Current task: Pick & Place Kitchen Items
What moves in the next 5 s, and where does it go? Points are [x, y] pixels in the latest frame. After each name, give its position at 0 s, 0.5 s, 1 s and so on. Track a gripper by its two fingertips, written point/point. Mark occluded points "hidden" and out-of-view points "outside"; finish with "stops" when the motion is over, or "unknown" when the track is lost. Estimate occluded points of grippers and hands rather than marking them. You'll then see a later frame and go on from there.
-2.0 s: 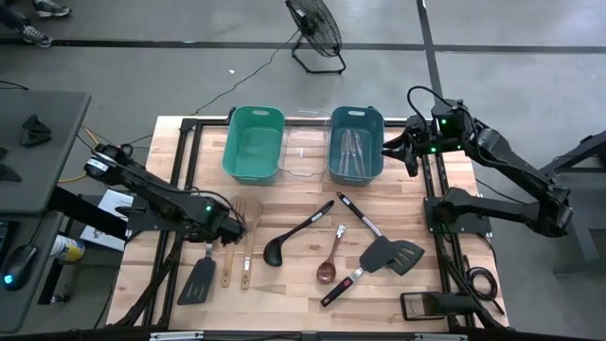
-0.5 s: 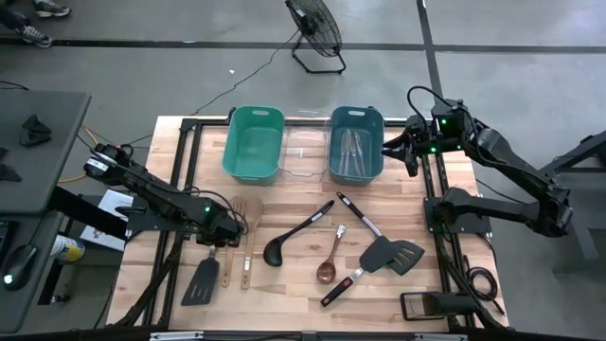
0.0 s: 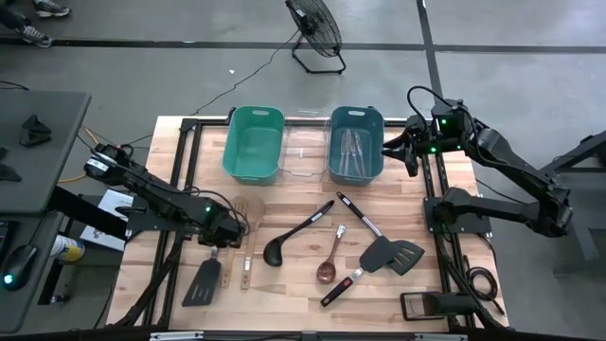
black slotted spatula: [209, 260] [208, 259] [230, 243] [250, 215] [268, 165] [263, 149] [258, 132] [257, 130] [259, 137] [260, 141] [261, 142]
robot's left gripper: [214, 246]/[218, 247] [214, 243]/[217, 244] [235, 226]/[238, 226] [253, 198]/[256, 198] [270, 150]/[273, 151] [260, 113]/[264, 114] [256, 108]/[260, 109] [259, 117]/[263, 118] [260, 129]/[263, 130] stops
robot's right gripper: [381, 152]/[383, 147] [381, 152]/[383, 147] [381, 152]/[383, 147] [381, 152]/[383, 147] [381, 152]/[383, 147] [382, 148]/[384, 143] [383, 143]/[386, 138] stops

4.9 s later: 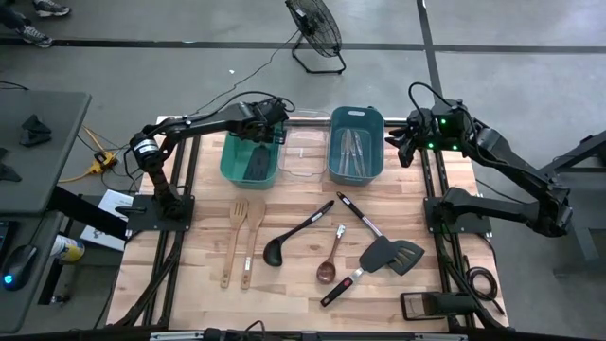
robot's left gripper: [258, 133]/[265, 134] [257, 131]/[265, 132] [263, 127]/[272, 129] [276, 144]/[285, 148] [283, 170]/[291, 175] [276, 186]/[283, 193] [272, 191]/[278, 199] [272, 193]/[278, 201] stops
robot's right gripper: [385, 139]/[388, 134] [385, 139]/[388, 134] [385, 140]/[388, 135] [386, 142]/[389, 137] [389, 155]/[392, 150] [397, 175]/[400, 171] [404, 196]/[406, 193] [404, 201]/[407, 198] [399, 223]/[403, 221] [389, 241]/[396, 235] [386, 246]/[392, 241]

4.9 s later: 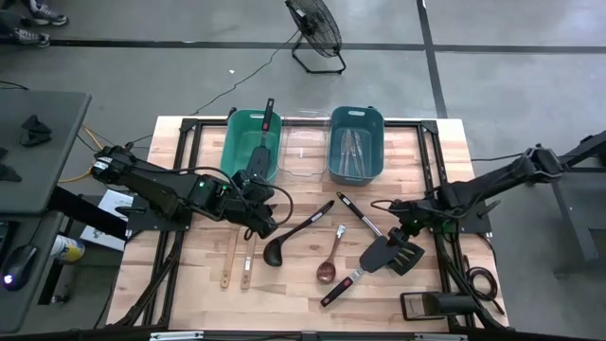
solid black spatula with red-dotted handle: [361, 269] [360, 270] [359, 270] [358, 271] [359, 271] [357, 264] [348, 246] [341, 227] [337, 207] [333, 187] [332, 185]
robot's left gripper: [272, 195]/[277, 204] [271, 195]/[276, 204] [271, 195]/[276, 204] [271, 195]/[276, 204] [271, 195]/[276, 204] [271, 196]/[276, 205] [273, 196]/[278, 205] [283, 197]/[286, 207] [293, 192]/[295, 214] [298, 172]/[302, 192] [300, 179]/[302, 200]
robot's right gripper: [388, 244]/[395, 238] [380, 252]/[386, 246] [378, 251]/[382, 247] [378, 252]/[378, 251] [377, 252]/[377, 252] [380, 250]/[380, 250] [375, 237]/[375, 237] [370, 215]/[370, 215] [368, 191]/[368, 191] [366, 182]/[366, 182] [365, 178]/[365, 178]

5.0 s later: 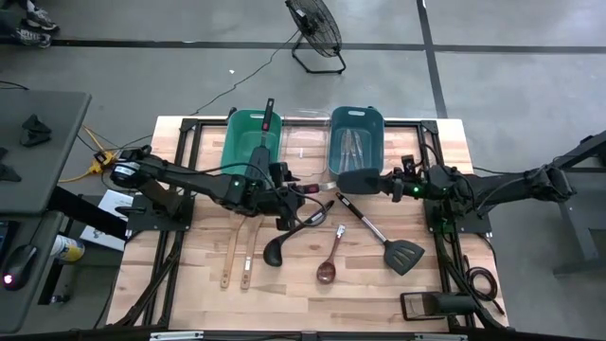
solid black spatula with red-dotted handle: [332, 185] [332, 186] [332, 188] [330, 188] [317, 173] [292, 152] [266, 131] [255, 128] [248, 128] [248, 133] [248, 136]
robot's left gripper: [300, 179]/[302, 200] [297, 180]/[300, 196] [299, 192]/[300, 198] [298, 193]/[300, 199] [291, 184]/[293, 189] [274, 162]/[278, 166] [253, 155]/[258, 157] [243, 148]/[249, 149] [242, 150]/[247, 152] [242, 154]/[247, 155] [242, 161]/[247, 162]
robot's right gripper: [365, 178]/[365, 178] [365, 179]/[365, 179] [365, 180]/[365, 180] [365, 188]/[365, 187] [369, 185]/[368, 181] [375, 170]/[374, 165] [376, 162]/[376, 158] stops

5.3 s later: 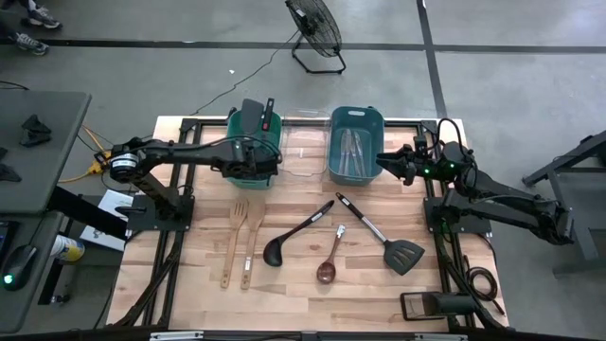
robot's left gripper: [241, 163]/[246, 164] [237, 164]/[248, 165] [238, 164]/[249, 165] [242, 173]/[253, 176] [228, 201]/[240, 203] [222, 224]/[234, 224] [225, 230]/[237, 230] [227, 228]/[238, 229] [225, 224]/[241, 226] [227, 227]/[242, 230] [228, 229]/[238, 231]

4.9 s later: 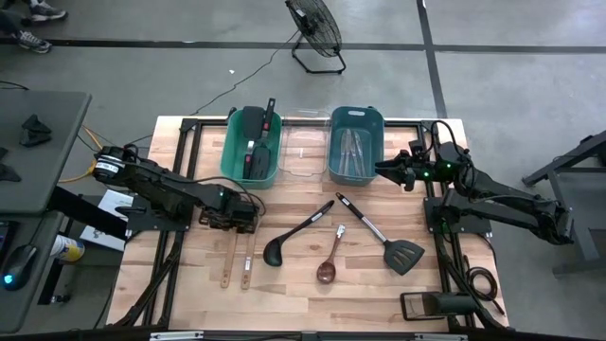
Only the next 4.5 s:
wooden fork: [233, 240] [232, 241] [234, 241] [238, 240] [252, 237] [273, 220] [296, 190] [301, 163] [302, 138] [303, 117]
robot's left gripper: [227, 228]/[239, 231] [232, 231]/[236, 232] [234, 231]/[238, 232] [239, 231]/[243, 232] [254, 228]/[258, 229] [276, 215]/[280, 216] [297, 183]/[301, 184] [307, 143]/[310, 144] [301, 117]/[304, 118] [301, 112]/[304, 113]

